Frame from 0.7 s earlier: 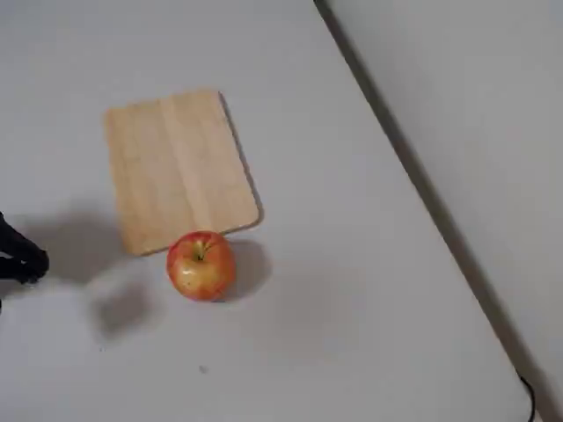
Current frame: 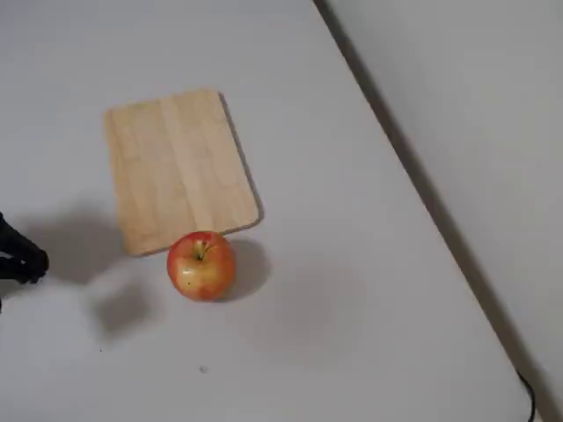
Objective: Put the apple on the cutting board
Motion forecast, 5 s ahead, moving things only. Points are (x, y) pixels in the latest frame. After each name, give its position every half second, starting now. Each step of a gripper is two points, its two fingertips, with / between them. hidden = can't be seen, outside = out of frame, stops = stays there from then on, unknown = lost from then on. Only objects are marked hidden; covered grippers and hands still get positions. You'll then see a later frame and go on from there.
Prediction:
red-yellow apple: (201, 266) (201, 266) (201, 266) (201, 266) (201, 266) (201, 266) (201, 266) (201, 266) (201, 266) (202, 260) (193, 230)
black robot gripper: (46, 258)/(38, 277) (46, 258)/(38, 277) (46, 258)/(38, 277) (79, 218)/(56, 260) (121, 168)/(80, 240) (165, 167)/(107, 246) (212, 199)/(138, 270) (259, 231)/(169, 294) (245, 251)/(172, 295) (245, 246)/(171, 291) (233, 213)/(165, 260)

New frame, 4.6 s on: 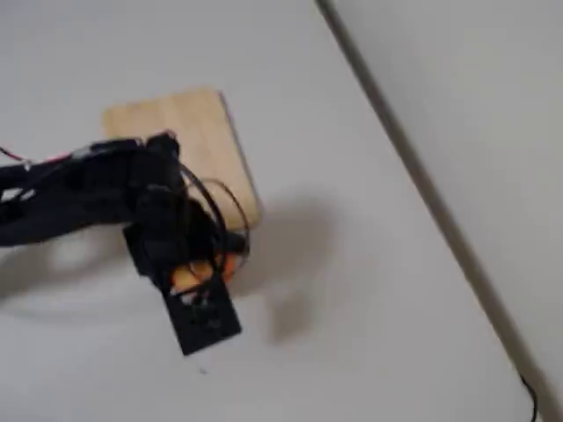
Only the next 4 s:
red-yellow apple: (202, 259) (191, 222) (179, 185) (167, 148) (166, 145) stops
black robot gripper: (245, 245)/(171, 290) (230, 205)/(163, 253) (214, 166)/(156, 215) (199, 126)/(149, 178) (201, 110)/(148, 173) (203, 93)/(147, 168) (169, 102)/(118, 171) (109, 127)/(71, 178) (50, 151)/(23, 186)

